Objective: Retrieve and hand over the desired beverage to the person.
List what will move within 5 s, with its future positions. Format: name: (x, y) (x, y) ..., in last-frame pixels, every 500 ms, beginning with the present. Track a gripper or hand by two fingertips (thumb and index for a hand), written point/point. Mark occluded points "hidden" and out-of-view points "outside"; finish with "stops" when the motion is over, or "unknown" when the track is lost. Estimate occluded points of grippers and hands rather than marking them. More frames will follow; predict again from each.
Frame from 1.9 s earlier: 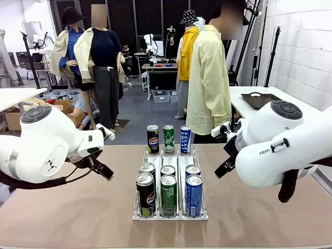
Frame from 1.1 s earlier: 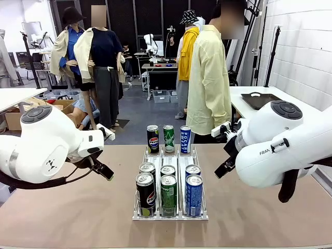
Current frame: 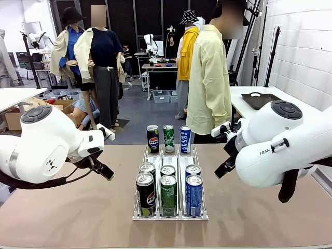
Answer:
black serving tray: (264, 102) (264, 102) (264, 102) (264, 102) (262, 98) (257, 89) (244, 83) (222, 85) (193, 88) (176, 93) (171, 97)
hand on the left: outside outside outside outside (272, 101)/(273, 106) (264, 91)/(263, 96) (246, 84)/(245, 90) (207, 84)/(206, 91) (169, 85)/(167, 93) (151, 90)/(148, 97) (145, 94)/(142, 101)
hand on the right: outside outside outside outside outside outside (242, 72)/(241, 76) (239, 75)/(239, 80) (219, 82)/(220, 86) (206, 86)/(207, 92) (202, 90)/(203, 96)
robot's left gripper: (110, 178)/(94, 168) (109, 169)/(92, 160) (94, 139)/(82, 140) (72, 122)/(68, 133) (45, 120)/(45, 135) (43, 125)/(42, 138) (42, 112)/(42, 125) (46, 110)/(45, 120) stops
robot's right gripper: (234, 164)/(218, 175) (237, 157)/(220, 167) (246, 139)/(229, 137) (256, 121)/(247, 108) (273, 129)/(273, 113) (279, 130)/(282, 115) (279, 122)/(282, 109) stops

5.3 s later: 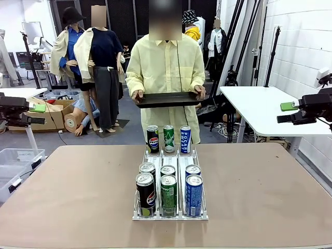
black serving tray: (168, 100) (167, 100) (167, 101) (170, 104) (171, 108) (174, 110) (176, 114) (175, 115) stops
green soda can with white star: (169, 139) (169, 139) (169, 139) (169, 139) (169, 139) (169, 139) (169, 139) (168, 134) (168, 112) (167, 86) (166, 82)
hand on the left: (142, 96)/(138, 103) (140, 97)/(136, 104) (140, 98)/(136, 105) (142, 101)/(139, 107) (144, 103)/(139, 109) (160, 113)/(150, 119) (174, 131)/(161, 137) (175, 130)/(162, 137) (173, 109)/(162, 113) (172, 83)/(161, 85) (172, 79)/(161, 82)
hand on the right: (199, 92)/(201, 98) (199, 92)/(200, 99) (199, 94)/(201, 100) (201, 99)/(203, 105) (203, 105)/(205, 110) (205, 108)/(207, 113) (205, 111)/(207, 116) (205, 113)/(207, 118) stops

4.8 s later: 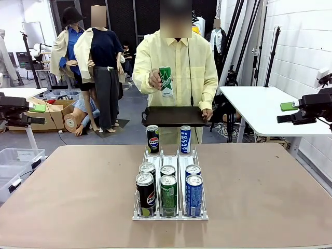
black serving tray: (175, 117) (175, 117) (175, 117) (175, 117) (175, 117) (175, 117) (175, 117) (172, 116) (170, 116) stops
green soda can with white star: (166, 81) (167, 84) (167, 85) (167, 89) (167, 109) (169, 131) (170, 139) stops
hand on the left: (172, 78)/(160, 81) (173, 81)/(161, 83) (173, 82)/(161, 84) (172, 86)/(161, 88) (173, 105)/(162, 110) (175, 128)/(164, 132) (176, 135)/(164, 140) (158, 124)/(151, 130) (141, 113)/(139, 120) (139, 111)/(136, 119) (139, 110)/(135, 118)
robot's left gripper: (45, 110)/(44, 121) (45, 110)/(44, 121) (45, 110)/(44, 121) (45, 110)/(44, 121) (45, 110)/(44, 121) (45, 110)/(44, 121) (45, 110)/(44, 121) (45, 110)/(44, 121) (45, 110)/(45, 121) (56, 106)/(55, 117) (87, 112)/(81, 117)

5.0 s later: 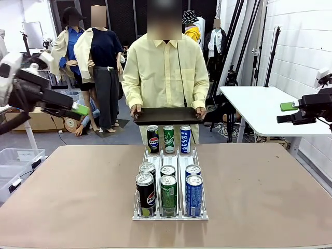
robot's left gripper: (87, 112)/(81, 117) (123, 132)/(112, 130) (152, 137)/(137, 132) (164, 153)/(149, 142) (175, 168)/(158, 155) (179, 181)/(159, 168) (180, 185)/(160, 173) (180, 186)/(160, 173) (180, 186)/(160, 173) (180, 183)/(159, 171) (182, 187)/(159, 176)

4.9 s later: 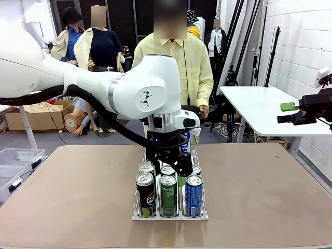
green soda can: (169, 196) (169, 196) (169, 196) (169, 196) (169, 196) (169, 196) (169, 196) (169, 196) (169, 196) (169, 196) (168, 186)
robot's left gripper: (182, 186)/(159, 175) (183, 187)/(159, 177) (181, 187)/(158, 176) (184, 187)/(161, 177) (182, 188)/(159, 178) (183, 190)/(160, 180) (183, 191)/(159, 181) (182, 192)/(160, 182) (177, 193)/(163, 186) stops

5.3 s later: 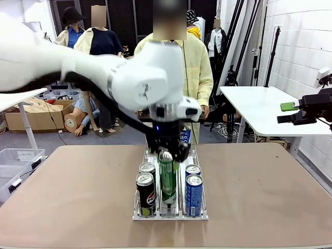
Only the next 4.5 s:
black serving tray: (171, 114) (171, 114) (170, 114) (170, 114) (170, 114) (170, 110) (172, 107) (175, 110) (173, 118) (170, 124)
green soda can: (168, 172) (146, 136) (116, 139) (87, 143) (70, 144) stops
green soda can: (168, 186) (168, 196) stops
hand on the left: (141, 109)/(140, 115) outside outside outside (140, 109)/(138, 115) (139, 107)/(138, 112) (138, 103)/(136, 109) (137, 107)/(135, 113) (133, 116)/(131, 122) (129, 122)/(127, 128)
hand on the right: (202, 111)/(204, 117) (202, 111)/(204, 117) (202, 111)/(203, 117) (201, 111)/(203, 117) (201, 111)/(203, 117) (201, 107)/(203, 113) (206, 103)/(208, 110) (213, 107)/(215, 113) (214, 114)/(217, 121) (214, 119)/(216, 126)
robot's left gripper: (176, 172)/(162, 165) (156, 133)/(142, 127) (111, 125)/(99, 119) (75, 136)/(62, 130) stops

